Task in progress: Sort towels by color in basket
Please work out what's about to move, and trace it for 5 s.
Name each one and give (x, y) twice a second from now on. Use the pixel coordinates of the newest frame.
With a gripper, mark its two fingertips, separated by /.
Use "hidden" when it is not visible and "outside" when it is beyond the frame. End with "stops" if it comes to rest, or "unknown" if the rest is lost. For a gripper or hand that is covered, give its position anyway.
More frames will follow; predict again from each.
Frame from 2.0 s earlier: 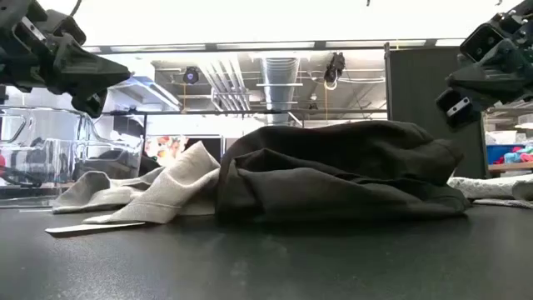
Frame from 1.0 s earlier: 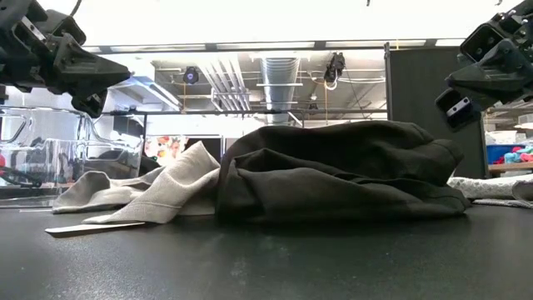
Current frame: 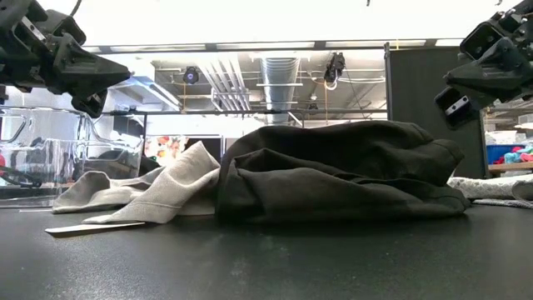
charcoal towel: (340, 175) (340, 175) (340, 175) (340, 175) (339, 178) (356, 148) (404, 61) hidden hidden hidden hidden
right gripper: (444, 78)/(458, 56) (429, 17)/(448, 9) (395, 40)/(415, 20) (356, 83)/(377, 45) (341, 142)/(354, 106) (358, 142)/(360, 128) (382, 24)/(386, 21) outside outside outside outside

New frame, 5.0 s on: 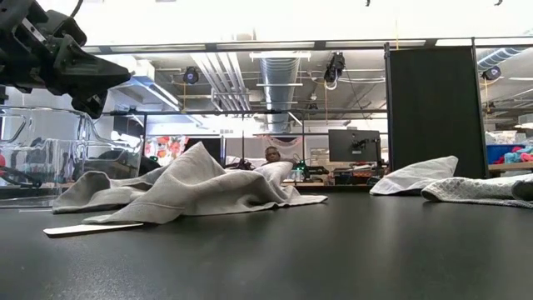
left gripper: (130, 77)/(127, 69) (130, 77)/(127, 69) (130, 76)/(127, 69) (131, 75)/(127, 69) (130, 53)/(128, 47) (127, 19)/(123, 13) (121, 0)/(115, 0) outside outside outside outside
right gripper: outside outside outside outside outside outside outside (409, 3)/(446, 0) (415, 8)/(456, 0) (422, 13)/(469, 0) (412, 20)/(451, 9)

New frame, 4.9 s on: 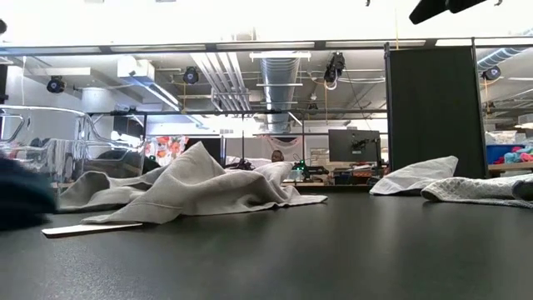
navy blue towel: (18, 194) (93, 112) (350, 112) (368, 165) (385, 182) (401, 149) (417, 115) (497, 78) hidden hidden hidden
left gripper: outside outside (362, 46)/(366, 37) (370, 118)/(383, 108) (354, 142)/(369, 127) (301, 95)/(308, 70) (248, 49)/(248, 12) (241, 34)/(235, 0) stops
right gripper: (412, 21)/(451, 10) (412, 15)/(451, 6) (413, 14)/(451, 4) (390, 71)/(421, 67) (379, 98)/(404, 98) (388, 82)/(405, 83) (396, 66)/(406, 68) outside outside outside outside

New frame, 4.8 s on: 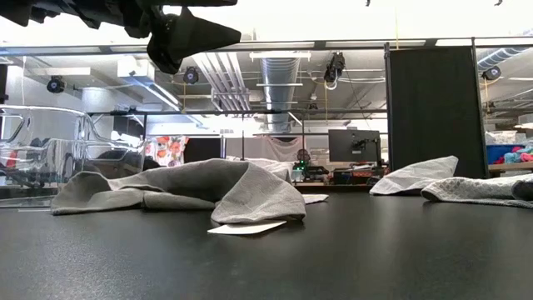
black towel with white tag: (133, 168) (133, 168) (133, 168) (133, 168) (133, 168) (133, 168) (133, 168) (133, 168) (139, 163) (148, 155) (176, 140)
left gripper: (241, 37)/(236, 1) (236, 37)/(231, 0) (232, 41)/(226, 3) (232, 46)/(228, 10) (225, 66)/(228, 43) (190, 115)/(202, 105) (158, 138)/(175, 134) (141, 147)/(161, 147) (141, 146)/(158, 148) (151, 140)/(162, 141) (175, 122)/(180, 121)

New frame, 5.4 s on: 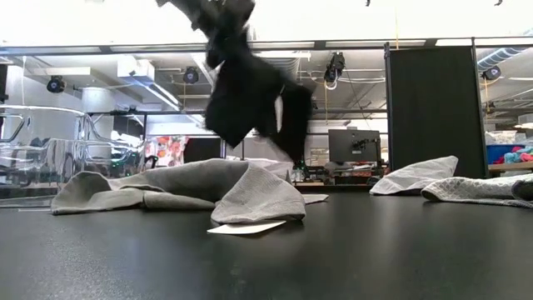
black towel with white tag: (258, 106) (346, 137) (356, 160) (354, 160) (355, 169) (360, 161) (365, 153) (301, 82) hidden hidden hidden
left gripper: (240, 70)/(246, 67) (344, 93)/(350, 88) (346, 114)/(356, 105) (303, 83)/(315, 69) (245, 85)/(253, 70) (234, 57)/(239, 47) (223, 30)/(225, 24) (212, 52)/(213, 31) (207, 66)/(210, 47) (209, 63)/(214, 43) (211, 57)/(220, 39)
right gripper: outside (449, 16)/(455, 12) (430, 49)/(436, 52) (383, 105)/(389, 112) (370, 153)/(377, 163) (387, 146)/(395, 153) (405, 139)/(413, 144) outside outside outside outside

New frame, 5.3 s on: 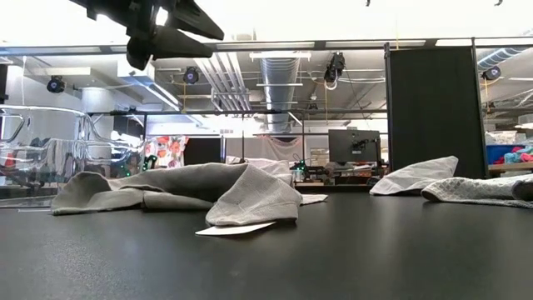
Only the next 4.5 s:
left gripper: (212, 53)/(223, 37) (213, 51)/(222, 33) (213, 47)/(220, 26) (213, 48)/(220, 27) (213, 48)/(220, 25) (226, 27)/(228, 12) (241, 10)/(239, 0) (241, 19)/(243, 0) stops

